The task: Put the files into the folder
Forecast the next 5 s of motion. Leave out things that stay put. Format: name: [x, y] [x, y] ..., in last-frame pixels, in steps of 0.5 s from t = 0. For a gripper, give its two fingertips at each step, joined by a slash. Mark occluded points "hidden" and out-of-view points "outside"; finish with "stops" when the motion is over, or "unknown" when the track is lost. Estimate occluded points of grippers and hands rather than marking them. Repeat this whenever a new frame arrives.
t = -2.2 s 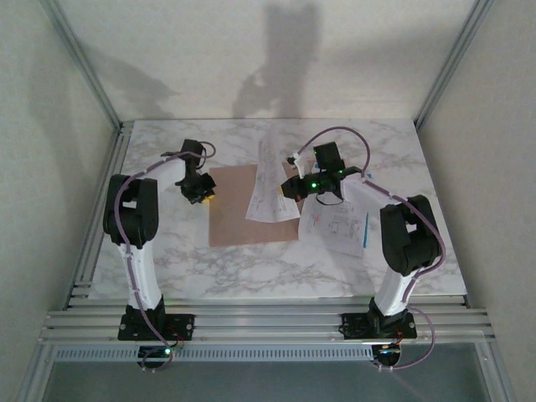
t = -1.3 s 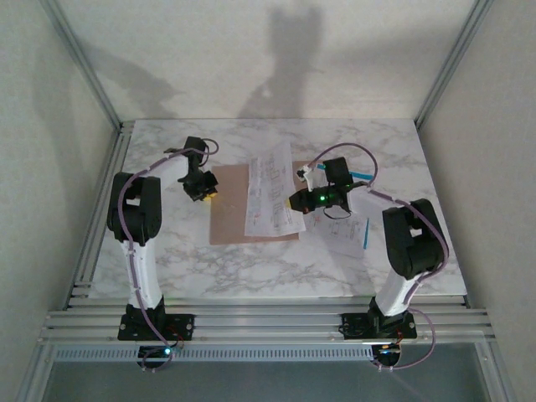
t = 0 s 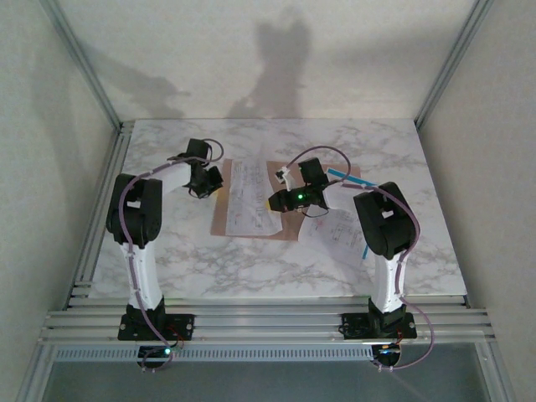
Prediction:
white printed sheet: [252, 194] [255, 196] [255, 197] [255, 198] [253, 198] [250, 200] [249, 201] [249, 202] stops
robot's left gripper: [218, 188]/[218, 188] [212, 194]/[212, 194] [214, 215]/[214, 215] [217, 222]/[217, 222] [216, 222]/[216, 222] [216, 222]/[216, 222] [216, 222]/[216, 222] [214, 222]/[215, 221] [232, 213]/[235, 211] [247, 231]/[247, 231] [243, 236]/[244, 236]
robot's right gripper: [266, 206]/[266, 206] [274, 207]/[274, 207] [279, 208]/[279, 208] [275, 208]/[275, 208] [272, 210]/[272, 210] [268, 210]/[268, 210] [267, 212]/[267, 212] [266, 216]/[273, 218] [289, 187]/[298, 191] [301, 205]/[301, 205] [297, 208]/[297, 208]

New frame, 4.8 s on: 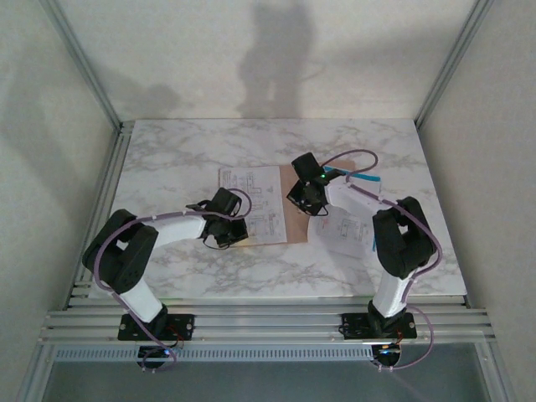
brown folder with metal clip: [290, 203] [290, 203] [290, 203] [290, 203] [290, 203] [289, 203] [288, 203] [287, 203] [287, 203] [277, 208] [267, 211]
white printed sheet: [251, 205] [251, 205] [251, 205] [251, 205] [251, 205] [251, 205] [250, 205] [250, 205] [250, 205] [239, 206] [228, 208]
printed sheet with red mark and blue backing: [345, 213] [345, 213] [345, 213] [345, 213] [345, 214] [344, 215] [344, 216] [344, 217] [343, 217] [330, 222] [318, 228]
robot's left gripper: [243, 237]/[244, 236] [243, 236]/[244, 236] [243, 236]/[244, 236] [240, 236]/[240, 236] [238, 237]/[238, 237] [237, 237]/[237, 237] [235, 237]/[235, 237] [234, 237]/[234, 237] [234, 236]/[234, 236] [225, 235]/[225, 235] [205, 240]/[209, 236]
robot's right gripper: [298, 204]/[298, 204] [297, 209]/[297, 209] [297, 211]/[297, 211] [298, 211]/[298, 211] [300, 212]/[300, 212] [299, 208]/[299, 208] [298, 173]/[310, 187] [284, 191]/[295, 208] [280, 154]/[289, 169] [296, 140]/[307, 154] [335, 190]/[346, 202]

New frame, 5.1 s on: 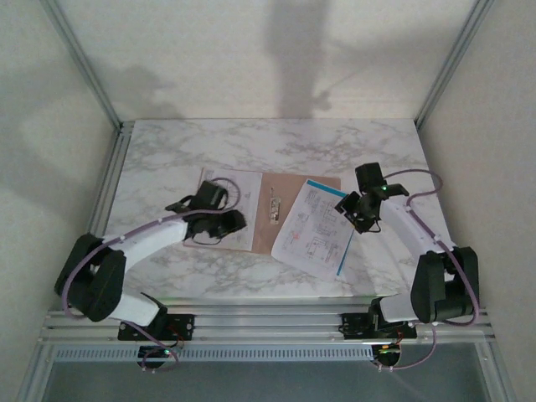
printed sheet with red mark and blue backing: [316, 229] [317, 227] [318, 225] [319, 224] [322, 222] [325, 219] [327, 220] [319, 219] [313, 216] stops
robot's left gripper: [235, 228]/[242, 224] [270, 246]/[277, 246] [277, 249]/[277, 249] [282, 243]/[282, 243] [292, 230]/[292, 230] [296, 227]/[296, 227] [289, 242]/[289, 242] [279, 243]/[279, 243] [274, 241]/[274, 241] stops

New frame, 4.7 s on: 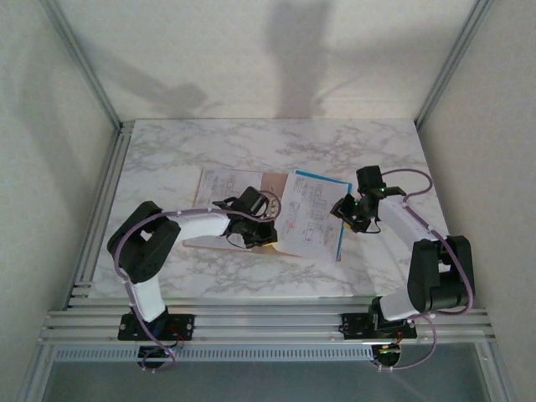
robot's left gripper: [275, 241]/[275, 241] [274, 242]/[274, 242] [271, 245]/[271, 245] [271, 243]/[276, 240] [269, 238]/[280, 233] [262, 236]/[272, 235] [292, 247]/[300, 248] [292, 247]/[300, 249] [293, 241]/[300, 242] [293, 239]/[301, 240] [293, 235]/[306, 236]
robot's right gripper: [335, 215]/[345, 224] [335, 215]/[345, 224] [346, 215]/[347, 215] [347, 208]/[347, 208] [346, 208]/[346, 208] [345, 177]/[345, 177] [339, 175]/[339, 175] [331, 177]/[331, 177] [331, 179]/[331, 179] [331, 178]/[331, 178] [344, 159]/[350, 163]

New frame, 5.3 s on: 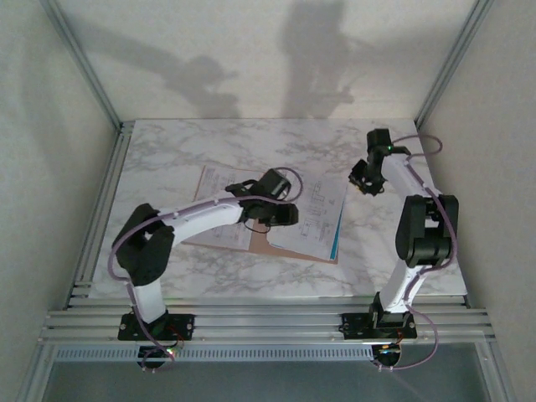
robot's left gripper: [283, 220]/[294, 219] [267, 229]/[275, 228] [269, 230]/[276, 229] [271, 233]/[278, 232] [268, 237]/[275, 236] [271, 238]/[277, 237] [274, 239]/[274, 239] [274, 243]/[274, 243] stops
robot's right gripper: [355, 185]/[358, 188] [352, 213]/[352, 213] [346, 217]/[346, 217] [345, 217]/[345, 217] [345, 217]/[345, 217] [345, 217]/[345, 217] [346, 217]/[346, 217] [349, 206]/[349, 206] stops

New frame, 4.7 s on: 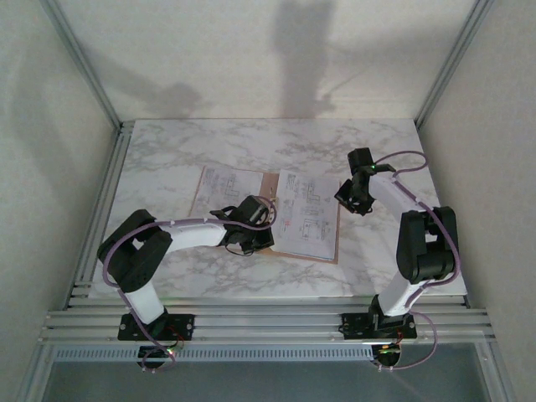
brown folder with metal clip: [265, 213] [265, 213] [265, 213] [265, 213] [265, 213] [265, 213] [265, 213] [265, 213] [265, 213] [270, 212] [278, 209]
white printed sheet: [225, 208] [225, 208] [225, 208] [225, 208] [225, 208] [225, 208] [225, 208] [225, 208] [225, 208] [229, 209] [238, 211]
printed sheet with red mark and blue backing: [304, 214] [304, 214] [304, 215] [304, 216] [304, 216] [305, 217] [305, 217] [305, 217] [305, 217] [309, 214] [318, 207]
robot's left gripper: [271, 243]/[271, 243] [271, 243]/[271, 243] [271, 244]/[271, 244] [270, 245]/[270, 245] [270, 245]/[270, 245] [262, 240]/[275, 235] [235, 225]/[240, 222] [208, 237]/[211, 234] [207, 237]/[211, 234] [203, 234]/[206, 232] [217, 237]/[220, 236]
robot's right gripper: [346, 206]/[346, 206] [346, 206]/[346, 206] [345, 205]/[345, 205] [344, 204]/[344, 204] [338, 205]/[338, 205] [332, 205]/[333, 206] [289, 182]/[290, 183] [272, 183]/[272, 183] [270, 196]/[270, 196] [276, 195]/[276, 195] [293, 192]/[294, 193]

